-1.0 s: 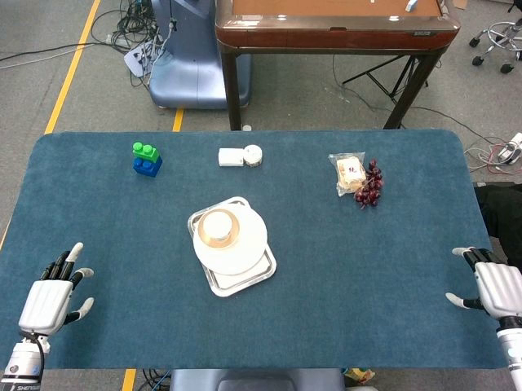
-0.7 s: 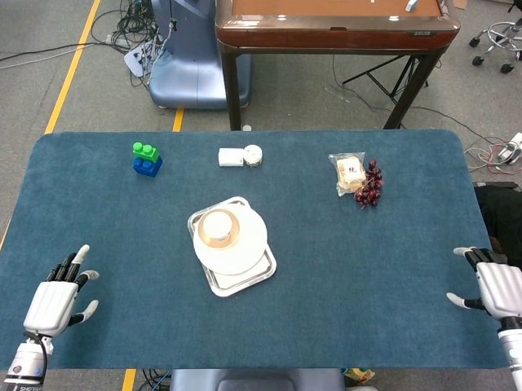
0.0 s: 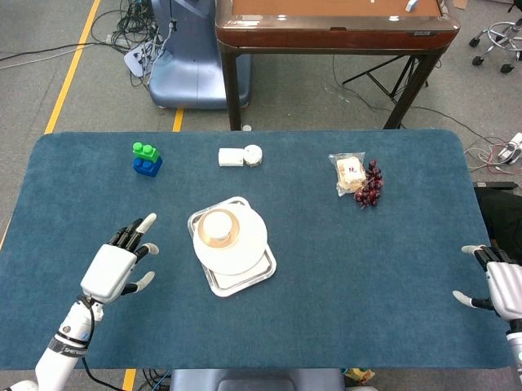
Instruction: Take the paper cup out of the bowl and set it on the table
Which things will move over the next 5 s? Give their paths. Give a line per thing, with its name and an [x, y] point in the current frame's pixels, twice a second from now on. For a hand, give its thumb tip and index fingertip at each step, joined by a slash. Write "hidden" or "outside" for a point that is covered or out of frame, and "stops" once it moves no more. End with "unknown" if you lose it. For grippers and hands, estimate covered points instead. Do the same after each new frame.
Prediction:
white paper cup: [218, 226] [218, 226] [218, 226] [218, 226] [218, 226] [218, 226] [216, 226] [213, 226] [206, 222] [176, 215] [139, 216]
left robot hand: [153, 274]/[157, 250] [191, 260]/[196, 238] [216, 248]/[221, 228] [222, 244]/[227, 225] [216, 243]/[219, 223] [213, 243]/[214, 226] [211, 241]/[212, 226] [212, 240]/[214, 227] [207, 237]/[211, 223] [180, 231]/[184, 214] [146, 231]/[149, 214]
right robot hand: [454, 292]/[462, 249] [458, 291]/[468, 248] [462, 289]/[473, 245] stops

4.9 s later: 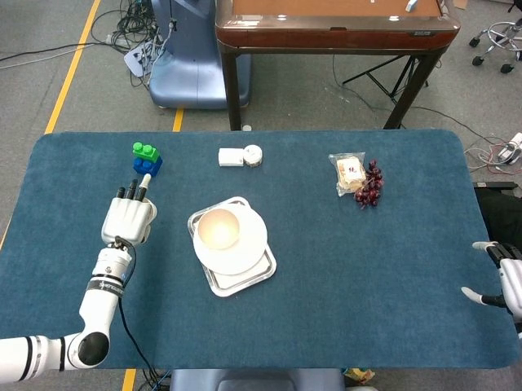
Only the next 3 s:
white paper cup: [141, 213] [131, 227] [137, 238] [141, 241] stops
left robot hand: [148, 228]/[152, 211] [137, 242]/[139, 226] [138, 252]/[140, 236] [136, 254]/[137, 238] [126, 255]/[127, 237] [111, 261]/[112, 242] [98, 270]/[99, 249]

